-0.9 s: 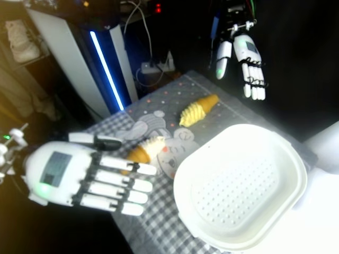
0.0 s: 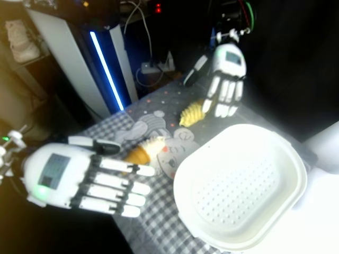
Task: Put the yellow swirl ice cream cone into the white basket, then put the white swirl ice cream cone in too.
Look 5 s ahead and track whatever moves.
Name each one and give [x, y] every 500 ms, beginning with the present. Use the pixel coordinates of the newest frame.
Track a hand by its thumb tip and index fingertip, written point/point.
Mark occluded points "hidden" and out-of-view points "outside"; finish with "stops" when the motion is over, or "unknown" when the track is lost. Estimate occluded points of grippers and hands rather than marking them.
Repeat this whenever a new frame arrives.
yellow swirl ice cream cone: [198, 111] [197, 111] [197, 110] [202, 113] [223, 130] [244, 147] [252, 160] [253, 165] stops
left robot hand: [120, 148]/[154, 171] [121, 148]/[155, 171] [121, 148]/[156, 172] [121, 148]/[156, 173] [124, 150]/[158, 173] [127, 151]/[161, 174] [129, 150]/[162, 171] [131, 133]/[163, 146] [134, 129]/[165, 134] [136, 138]/[168, 142] [141, 141]/[171, 146]
right robot hand: [185, 85]/[204, 112] [184, 95]/[197, 124] [187, 101]/[197, 127] [195, 107]/[206, 130] [212, 124]/[230, 148] [230, 140]/[253, 166] [229, 143]/[262, 178] [214, 110]/[258, 133] [203, 82]/[249, 91] [196, 72]/[240, 78] [196, 73]/[239, 81]

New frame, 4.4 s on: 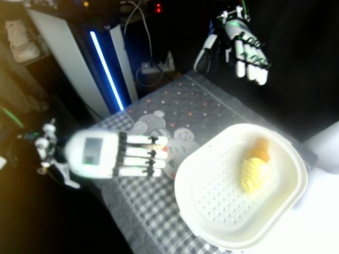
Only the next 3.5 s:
white swirl ice cream cone: [142, 155] [144, 155] [146, 156] [148, 156] [176, 178] [205, 201] [217, 209] [217, 208]
left robot hand: [136, 138]/[167, 141] [140, 141]/[170, 145] [144, 144]/[173, 150] [148, 147]/[176, 154] [173, 146]/[218, 159] [198, 146]/[260, 163] [171, 133]/[232, 144] [110, 113]/[158, 109]
right robot hand: [197, 71]/[240, 77] [196, 72]/[239, 80] [196, 74]/[238, 84] [196, 75]/[237, 87] [197, 75]/[239, 87] [199, 76]/[241, 88] [200, 66]/[251, 76] [202, 50]/[266, 56]

